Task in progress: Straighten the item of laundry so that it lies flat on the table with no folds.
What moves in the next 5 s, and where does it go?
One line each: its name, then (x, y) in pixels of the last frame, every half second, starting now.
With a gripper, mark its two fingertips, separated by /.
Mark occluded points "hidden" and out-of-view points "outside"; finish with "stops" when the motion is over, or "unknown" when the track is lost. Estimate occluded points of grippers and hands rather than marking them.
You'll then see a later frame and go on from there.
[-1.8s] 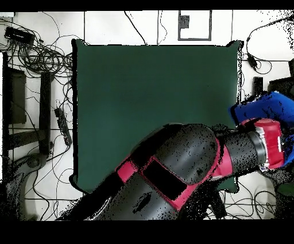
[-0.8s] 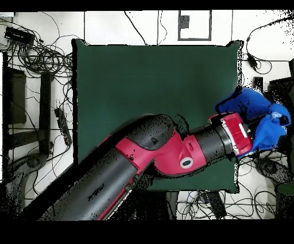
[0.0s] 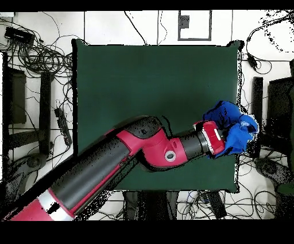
blue printed shirt: (232, 128) (227, 130) (235, 134) (248, 136) (257, 134) (240, 129) (225, 127) (218, 132) (210, 133) (204, 137) (197, 142)
gripper: (240, 126)/(240, 127) (233, 133)/(233, 133) (243, 138)/(243, 138) (260, 140)/(260, 140) (268, 137)/(269, 138) (254, 135)/(255, 136) (232, 135)/(232, 136) (217, 140)/(217, 141) (206, 147)/(206, 147) (191, 155)/(191, 156) (180, 162)/(180, 162)

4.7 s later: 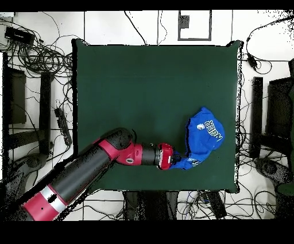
blue printed shirt: (202, 139) (194, 145) (184, 150) (174, 155) (162, 159) (152, 161) (143, 162) (139, 162) (139, 162) (142, 149) (143, 132)
gripper: (186, 159)/(186, 159) (174, 164)/(174, 165) (162, 168)/(161, 169) (150, 168)/(147, 173) (136, 170)/(131, 176) (125, 167)/(118, 172) (110, 167)/(106, 169) (104, 168)/(104, 168) (107, 167)/(107, 167) (129, 150)/(129, 150) (152, 129)/(144, 135)

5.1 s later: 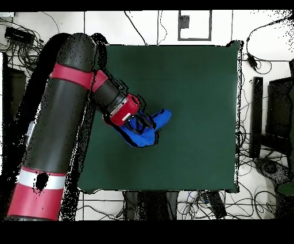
blue printed shirt: (142, 129) (125, 128) (122, 128) (127, 134) (192, 136) (265, 118) (248, 128) hidden hidden hidden hidden
gripper: (149, 128)/(140, 135) (134, 126)/(126, 133) (125, 132)/(120, 137) (125, 145)/(125, 145) (232, 136)/(232, 136) outside outside outside outside outside outside

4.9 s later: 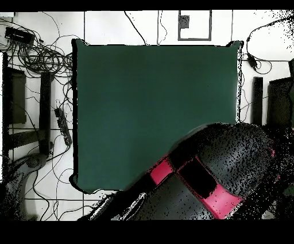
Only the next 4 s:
gripper: outside outside (284, 150)/(284, 150) (262, 156)/(262, 156) (241, 164)/(241, 164) (221, 165)/(221, 165) (207, 165)/(207, 165) (198, 166)/(198, 166) (194, 169)/(194, 169)

